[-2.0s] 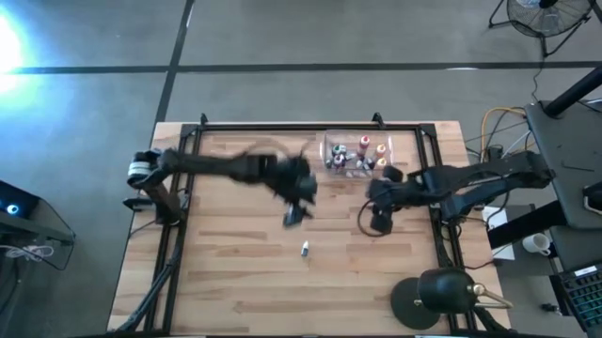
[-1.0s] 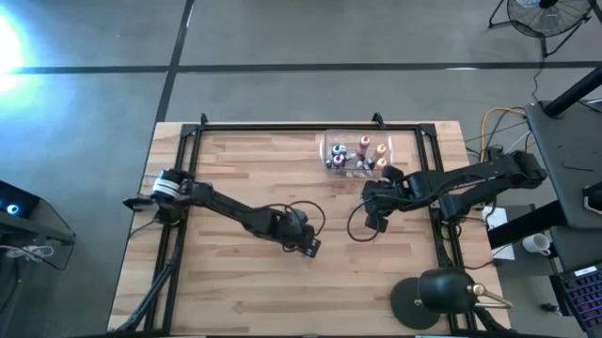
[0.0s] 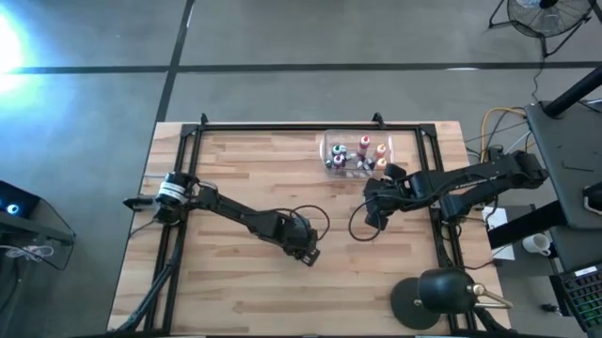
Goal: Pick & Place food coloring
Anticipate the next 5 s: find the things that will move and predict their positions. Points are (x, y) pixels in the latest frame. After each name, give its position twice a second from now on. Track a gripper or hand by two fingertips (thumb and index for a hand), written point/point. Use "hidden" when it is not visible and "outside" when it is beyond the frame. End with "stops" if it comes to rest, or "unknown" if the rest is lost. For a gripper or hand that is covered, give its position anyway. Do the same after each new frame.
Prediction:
robot's left gripper: (302, 255)/(304, 256) (325, 178)/(326, 179) (356, 122)/(359, 125) (343, 116)/(349, 124) (308, 137)/(312, 147) (269, 162)/(270, 167) (247, 170)/(246, 175) (230, 171)/(229, 177) (232, 174)/(231, 180) (236, 187)/(235, 193) (234, 174)/(235, 179)
robot's right gripper: (370, 199)/(373, 191) (384, 183)/(389, 178) (382, 181)/(388, 175) (382, 181)/(387, 176) (385, 171)/(389, 163) (401, 164)/(404, 156) (416, 167)/(417, 161) (434, 159)/(436, 152) (444, 156)/(445, 149) stops

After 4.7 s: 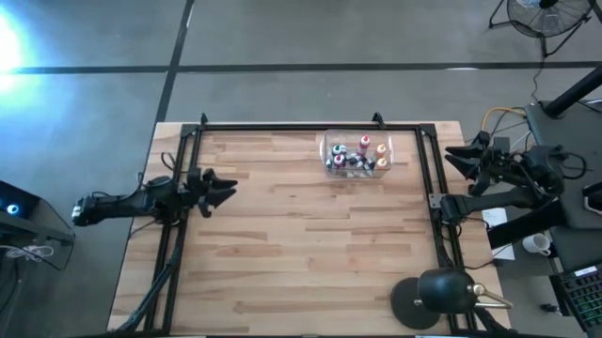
robot's right gripper: (444, 156)/(445, 150) (444, 156)/(445, 150) (444, 156)/(445, 150) (444, 156)/(445, 150) (444, 156)/(445, 150) (443, 157)/(443, 151) (423, 169)/(424, 161) (422, 168)/(423, 161) (428, 165)/(429, 158) (419, 176)/(418, 167) (399, 216)/(395, 208)

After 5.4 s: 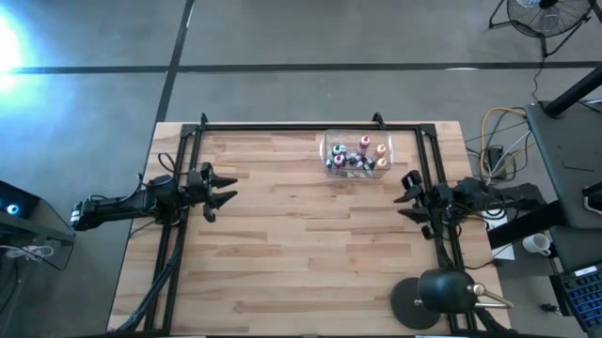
black desk lamp with brass arm: (442, 297) (442, 297) (442, 297) (442, 297) (434, 299) (420, 303) (408, 304) (405, 305) (399, 304) (388, 305) (385, 307)
human hand: outside outside outside outside outside (405, 334)/(404, 326) (386, 332)/(397, 327) (428, 309)/(431, 298) (451, 296)/(448, 281) outside outside
robot's right gripper: (398, 211)/(394, 202) (384, 209)/(382, 202) stops

